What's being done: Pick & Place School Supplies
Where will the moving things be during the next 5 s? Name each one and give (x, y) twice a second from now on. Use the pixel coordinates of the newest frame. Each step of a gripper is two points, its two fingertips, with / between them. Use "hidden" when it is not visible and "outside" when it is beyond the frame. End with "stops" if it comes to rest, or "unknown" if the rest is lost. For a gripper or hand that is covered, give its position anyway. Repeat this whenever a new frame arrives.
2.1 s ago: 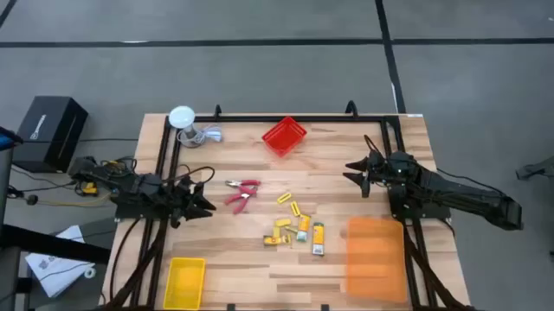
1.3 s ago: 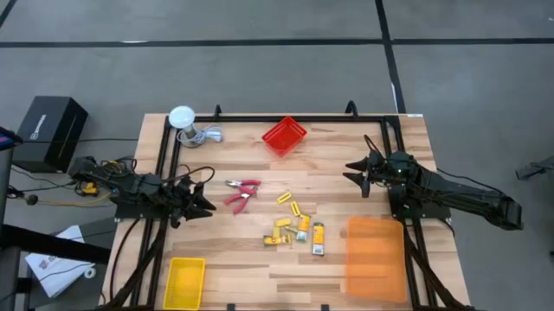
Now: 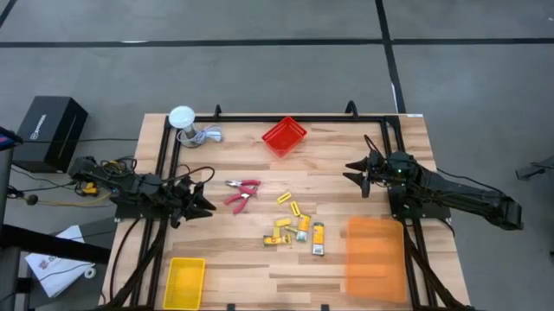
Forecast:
robot's left gripper: (216, 209)/(213, 215) (216, 209)/(213, 215) (216, 208)/(213, 214) (219, 190)/(217, 195) (211, 168)/(210, 171) (208, 165)/(206, 168) (207, 159)/(205, 161) (210, 150)/(207, 156) (254, 205)/(253, 213) (267, 223)/(267, 231) (270, 235)/(272, 242)
robot's right gripper: (343, 173)/(345, 166) (342, 173)/(345, 166) (343, 173)/(345, 166) (342, 173)/(345, 166) (345, 160)/(346, 153) (348, 155)/(347, 151) (355, 144)/(353, 142) (363, 120)/(360, 114) (353, 83)/(355, 71) (363, 78)/(366, 64) (362, 85)/(364, 70)

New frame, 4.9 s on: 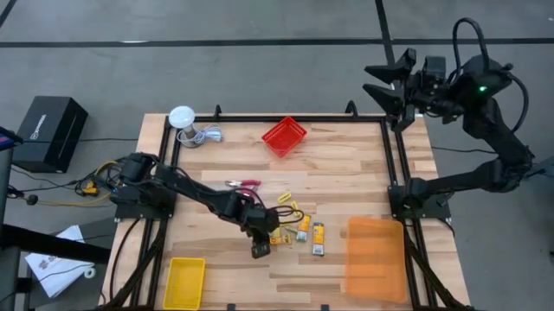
yellow glue stick pack: (277, 239) (277, 239) (277, 239) (277, 239) (277, 239) (277, 239) (278, 240) (282, 242) (289, 240) (310, 226) (338, 205)
robot's left gripper: (269, 236)/(270, 243) (271, 233)/(273, 240) (277, 210)/(278, 218) (279, 213)/(275, 221) (268, 224)/(266, 232) (269, 227)/(272, 234) (268, 238)/(270, 246) (272, 245)/(275, 252) (278, 252)/(278, 253) (296, 207)/(297, 208) (333, 204)/(333, 206)
robot's right gripper: (362, 85)/(364, 69) (363, 85)/(365, 69) (369, 80)/(370, 63) (370, 79)/(371, 63) (369, 78)/(370, 63) (361, 79)/(362, 63) (364, 81)/(364, 65) (365, 83)/(365, 66) (365, 82)/(365, 65) (372, 75)/(373, 58) (374, 75)/(374, 57)

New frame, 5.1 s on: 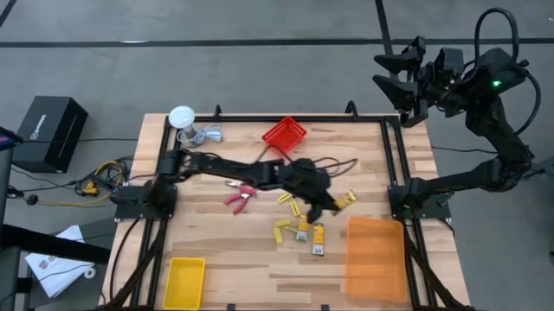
yellow glue stick pack: (344, 201) (369, 217) (368, 229) (366, 231) (364, 234) stops
robot's left gripper: (340, 207)/(340, 208) (365, 223)/(365, 224) (364, 235)/(364, 236) (361, 237)/(361, 238) (357, 238)/(357, 240) (363, 225)/(363, 232) (336, 202)/(336, 210) (303, 213)/(307, 218) (300, 221)/(307, 225) stops
robot's right gripper: (373, 75)/(374, 58) (371, 77)/(372, 60) (366, 79)/(367, 62) (356, 80)/(357, 63) (360, 75)/(361, 58) (364, 75)/(365, 58) (366, 79)/(366, 62) (375, 87)/(373, 67) (379, 93)/(376, 73) (382, 100)/(377, 79) (381, 100)/(377, 79)

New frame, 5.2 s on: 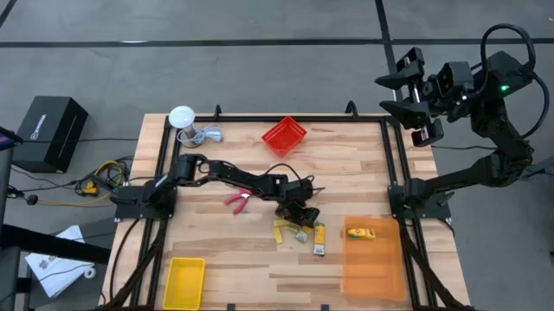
yellow glue stick pack: (306, 229) (313, 233) (322, 213) (342, 194) (365, 211) (367, 226) (355, 263) (351, 272) stops
robot's left gripper: (305, 228)/(313, 230) (309, 232)/(310, 232) (320, 208)/(320, 208) (341, 184)/(341, 185) (368, 209)/(368, 210) (365, 225)/(365, 225) (365, 229)/(365, 235) (346, 216)/(346, 222) (314, 205)/(316, 210) (317, 225)/(321, 229) (320, 228)/(326, 232)
robot's right gripper: (380, 101)/(375, 81) (379, 101)/(375, 81) (383, 98)/(379, 77) (392, 95)/(387, 74) (393, 96)/(389, 75) (389, 99)/(384, 78) (389, 99)/(384, 78) (389, 99)/(384, 78) (390, 99)/(384, 79) (382, 105)/(377, 85) (382, 105)/(377, 86)

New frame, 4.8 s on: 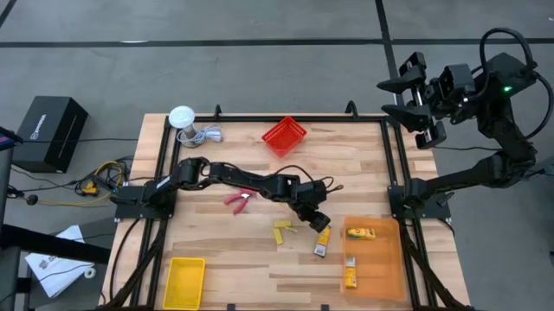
robot's left gripper: (318, 224)/(324, 229) (317, 234)/(322, 238) (323, 241)/(327, 243) (327, 244)/(327, 244) (342, 202)/(342, 205) (315, 157)/(316, 161) (255, 130)/(256, 132) (237, 131)/(238, 134) (236, 132)/(237, 136) (240, 133)/(241, 137) (244, 135)/(246, 139)
robot's right gripper: (382, 105)/(377, 86) (382, 106)/(377, 86) (382, 106)/(377, 86) (381, 107)/(377, 87) (379, 109)/(375, 89) (331, 145)/(326, 130) (322, 187)/(318, 174) (322, 223)/(320, 213) (328, 241)/(328, 241) (333, 246)/(333, 246) (337, 249)/(337, 249)

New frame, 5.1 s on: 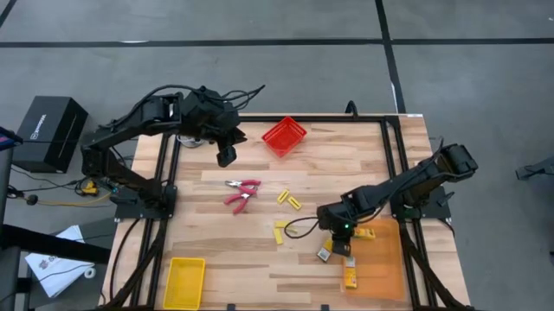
yellow glue stick pack: (329, 245) (323, 242) (318, 239) (316, 223) (314, 210) (315, 210) (315, 210) (315, 210) (313, 208) (310, 205) (309, 206)
robot's right gripper: (335, 248)/(335, 248) (327, 256)/(327, 256) (317, 241)/(317, 241) (312, 215)/(312, 215) (308, 208)/(309, 206) (318, 208)/(316, 196) (317, 214)/(314, 205) (315, 214)/(311, 203) (316, 219)/(312, 208) (309, 212)/(308, 208) (309, 211)/(309, 210)

